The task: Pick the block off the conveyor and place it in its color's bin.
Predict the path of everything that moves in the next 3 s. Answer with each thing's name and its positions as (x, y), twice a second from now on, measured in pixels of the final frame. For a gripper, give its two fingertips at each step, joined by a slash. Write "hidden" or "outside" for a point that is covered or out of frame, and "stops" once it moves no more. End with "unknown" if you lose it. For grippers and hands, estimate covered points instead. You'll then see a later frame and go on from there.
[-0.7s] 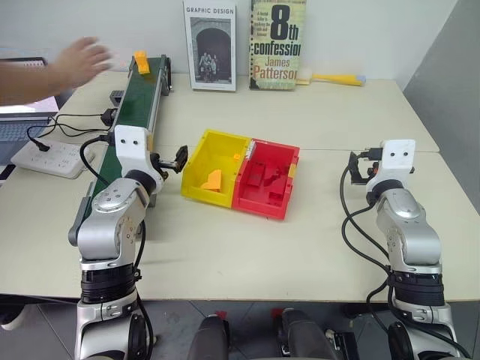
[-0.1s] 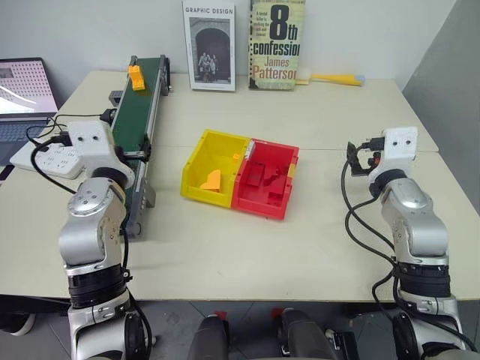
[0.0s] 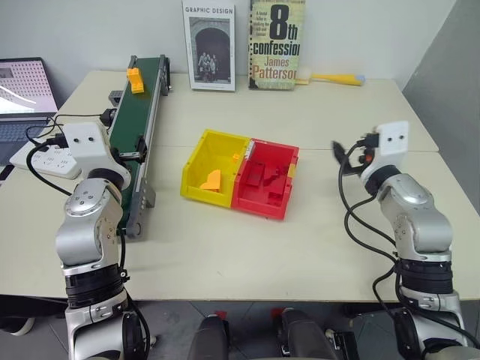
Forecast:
orange-yellow toy block: (136, 80) (132, 97) (128, 113) (122, 132) (118, 150) (176, 147) (224, 153)
left gripper: (141, 136)/(95, 137) (140, 136)/(95, 138) (138, 137)/(95, 139) (138, 141)/(96, 142) (133, 147)/(104, 149) (192, 146)/(176, 140) (236, 156)/(221, 139)
right gripper: (333, 141)/(377, 137) (306, 154)/(338, 138) (280, 166)/(299, 140) (275, 168)/(292, 140) (276, 170)/(293, 142) (283, 187)/(298, 153) (291, 196)/(308, 160)

